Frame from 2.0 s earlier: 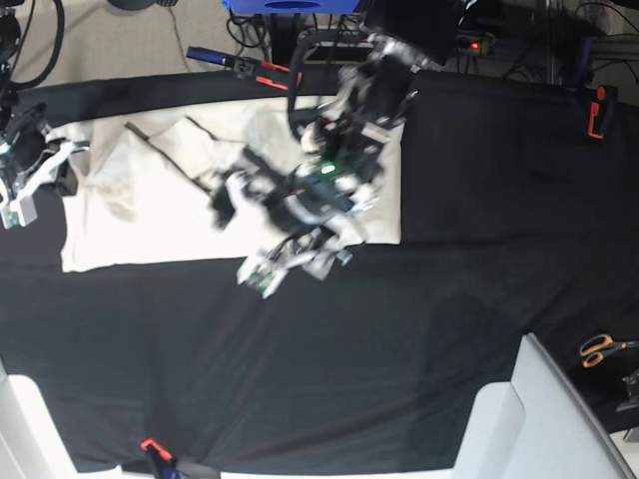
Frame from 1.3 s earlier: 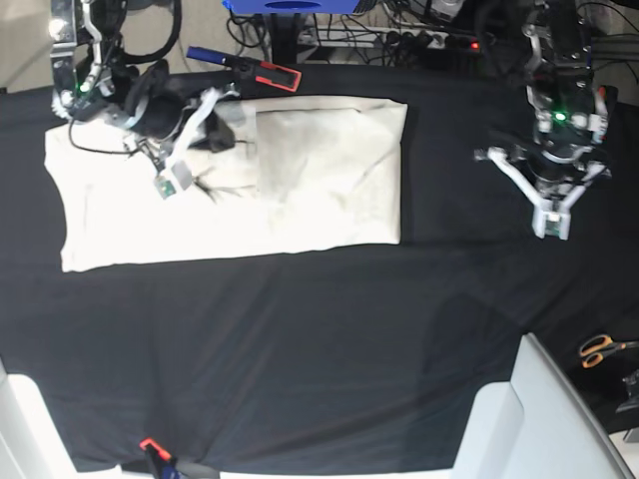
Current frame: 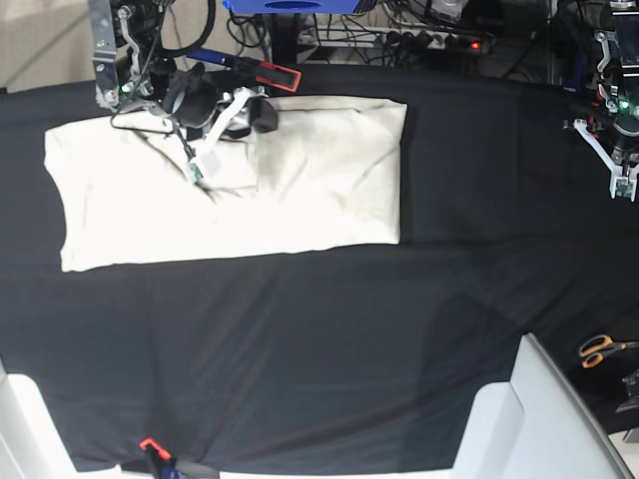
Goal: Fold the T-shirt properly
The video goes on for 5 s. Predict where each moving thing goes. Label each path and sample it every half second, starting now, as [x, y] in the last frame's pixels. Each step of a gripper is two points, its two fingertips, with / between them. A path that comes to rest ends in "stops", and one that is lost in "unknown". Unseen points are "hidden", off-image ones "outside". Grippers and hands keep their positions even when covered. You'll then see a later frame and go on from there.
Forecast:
white T-shirt: [230, 182] [229, 182] [228, 182] [228, 182] [228, 182] [228, 182] [228, 182] [228, 182] [228, 182] [227, 181] [244, 182]
robot's left gripper: [613, 162]/[613, 162] [612, 163]/[611, 163] [612, 164]/[612, 164] [612, 166]/[612, 166] [586, 175]/[586, 175] [435, 155]/[435, 155] [456, 189]/[439, 191] [420, 177]/[383, 177] [389, 180]/[360, 184] [360, 181]/[343, 183] [366, 184]/[363, 184]
robot's right gripper: [273, 133]/[250, 138] [261, 122]/[260, 123] [248, 125]/[247, 125] [250, 119]/[237, 122] [220, 177]/[192, 188] [150, 190]/[123, 196] [151, 179]/[124, 185] [151, 176]/[124, 182] [149, 177]/[122, 182] [149, 171]/[122, 177] [149, 171]/[122, 177]

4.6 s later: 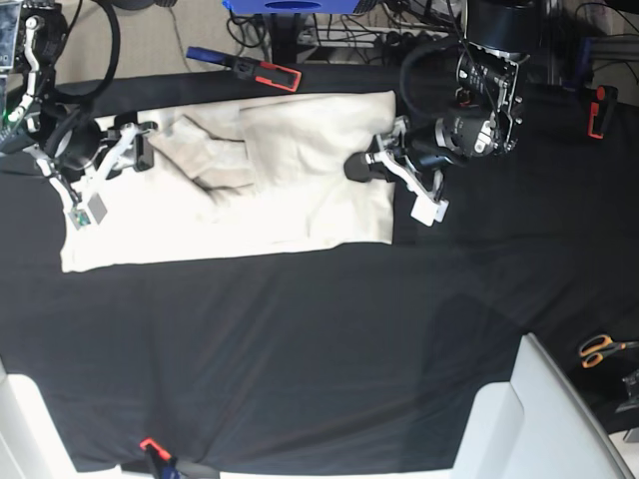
white T-shirt: [227, 181] [248, 182] [268, 184] [280, 185] [284, 185] [284, 185] [284, 185] [284, 185] [284, 185] [284, 184] [239, 186]
robot's left gripper: [354, 176]/[351, 176] [371, 184]/[368, 184] [408, 190]/[405, 190] [418, 192]/[415, 192] [465, 208]/[418, 217] [567, 226]/[520, 244] [624, 178]/[576, 196] [625, 179]/[575, 196] [618, 174]/[569, 192] [610, 175]/[560, 192] [610, 174]/[560, 190]
robot's right gripper: [149, 172]/[122, 177] [149, 171]/[122, 177] [150, 173]/[123, 178] [150, 170]/[124, 174] [151, 172]/[125, 176] [122, 218]/[95, 215] [118, 208]/[87, 195] [147, 191]/[116, 185] [178, 189]/[147, 187] [178, 181]/[170, 180] [114, 192]/[111, 191]

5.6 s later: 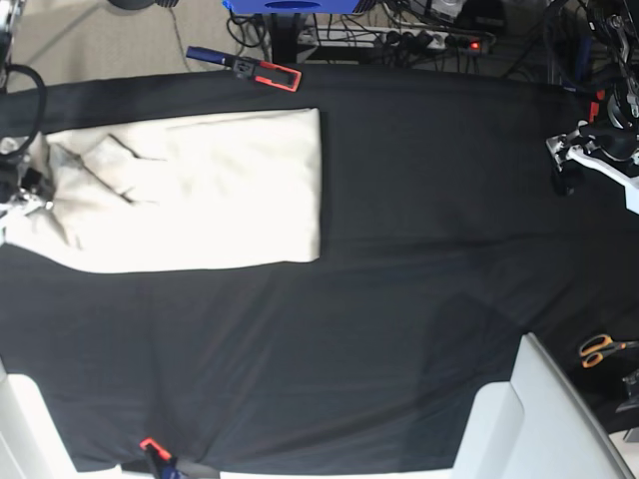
white T-shirt: [167, 192] [183, 194] [209, 193] [221, 194] stops
robot's left gripper: [610, 174]/[560, 190] [601, 176]/[550, 190] [601, 175]/[550, 189] [601, 175]/[550, 189] [601, 175]/[550, 189] [601, 175]/[550, 189] [600, 174]/[549, 189] [597, 162]/[548, 178] [598, 162]/[549, 178] [601, 170]/[552, 187] [606, 173]/[557, 189]
robot's right gripper: [47, 205]/[44, 203] [91, 215]/[87, 214] [174, 192]/[169, 191] [234, 204]/[228, 204] [236, 198]/[231, 198] [237, 192]/[232, 193] [256, 195]/[251, 197] [306, 178]/[266, 193] [349, 182]/[306, 197] [208, 235]/[205, 235] [165, 195]/[164, 195]

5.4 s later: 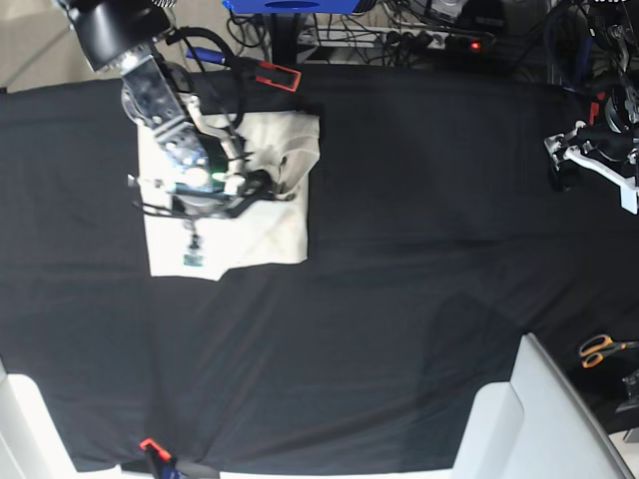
white T-shirt: [226, 194] [227, 194] [232, 195] [235, 196] [235, 196] [235, 196] [234, 196] [234, 196] [234, 194] [251, 196] [287, 202]
robot's left gripper: [606, 171]/[557, 187] [605, 171]/[556, 187] [605, 171]/[556, 187] [591, 157]/[544, 174] [480, 192]/[434, 192] [386, 213]/[343, 215] [330, 197]/[285, 201] [309, 196]/[263, 201] [283, 193]/[253, 193] [282, 189]/[276, 189] [334, 215]/[328, 211]
robot's right gripper: [203, 212]/[202, 212] [243, 224]/[242, 224] [266, 292]/[265, 292] [218, 238]/[217, 238] [90, 209]/[89, 209] [95, 181]/[94, 181] [95, 174]/[95, 174] stops

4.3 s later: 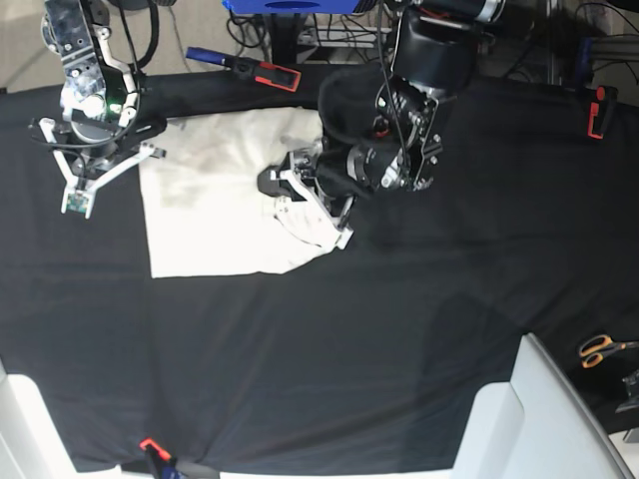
white T-shirt: [235, 193] [271, 199] [301, 223] [284, 237] [276, 244] [270, 240] [268, 238] [276, 247] [282, 257] [283, 260] [285, 261]
robot's left gripper: [272, 183]/[267, 184] [331, 202]/[325, 201] [352, 255]/[346, 250] [314, 288]/[311, 280] [291, 289]/[289, 282] [285, 289]/[283, 281] [279, 280]/[278, 272] [281, 295]/[280, 287] [296, 318]/[292, 286] [306, 346]/[300, 302] [330, 351]/[314, 310]

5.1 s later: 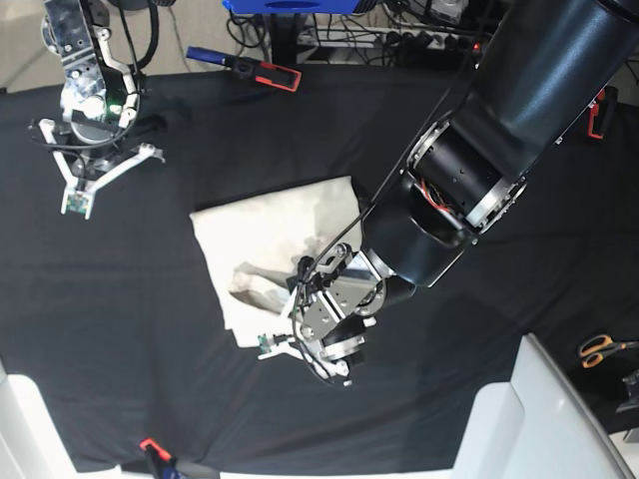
white T-shirt: [286, 261] [288, 261] [290, 262] [287, 269] [287, 278] [286, 275] stops
robot's left gripper: [328, 345]/[313, 303] [352, 347]/[326, 312] [359, 339]/[328, 311] [329, 351]/[294, 328] [344, 350]/[307, 333] [336, 336]/[300, 323] [344, 361]/[307, 353] [321, 365]/[289, 354] [295, 298]/[294, 298] [299, 248]/[298, 247] [303, 238]/[303, 238]
robot's right gripper: [94, 175]/[94, 175] [95, 174]/[94, 174] [96, 170]/[96, 170] [97, 170]/[97, 170] [97, 170]/[97, 170] [97, 169]/[97, 169] [98, 163]/[97, 163] [97, 172]/[97, 172] [94, 190]/[94, 190] [94, 189]/[93, 189] [127, 253]/[126, 253]

